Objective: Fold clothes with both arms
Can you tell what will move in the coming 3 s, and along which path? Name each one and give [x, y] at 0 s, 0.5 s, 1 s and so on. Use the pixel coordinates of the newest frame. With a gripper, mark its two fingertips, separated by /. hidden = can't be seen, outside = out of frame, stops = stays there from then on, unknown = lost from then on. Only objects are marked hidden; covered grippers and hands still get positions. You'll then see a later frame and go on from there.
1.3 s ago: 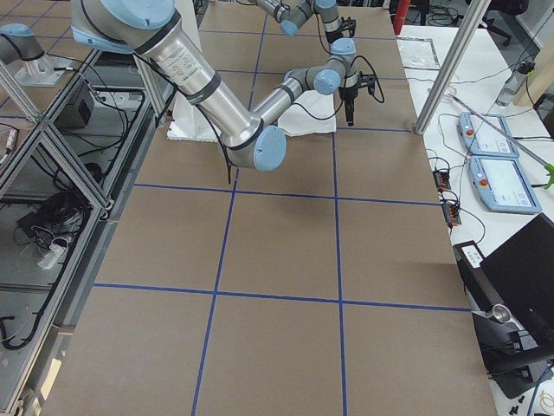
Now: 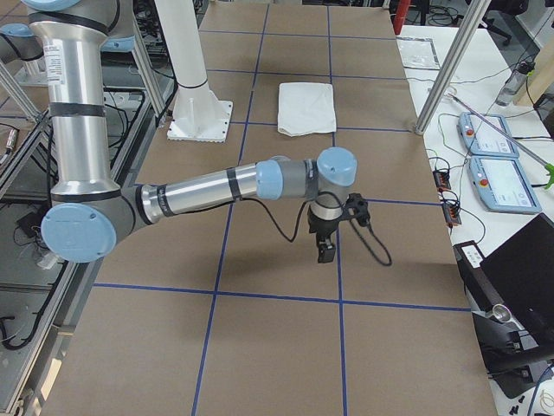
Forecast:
robot's right gripper: [313, 232]/[322, 259] [275, 268]/[278, 299] [271, 271]/[274, 302] stops

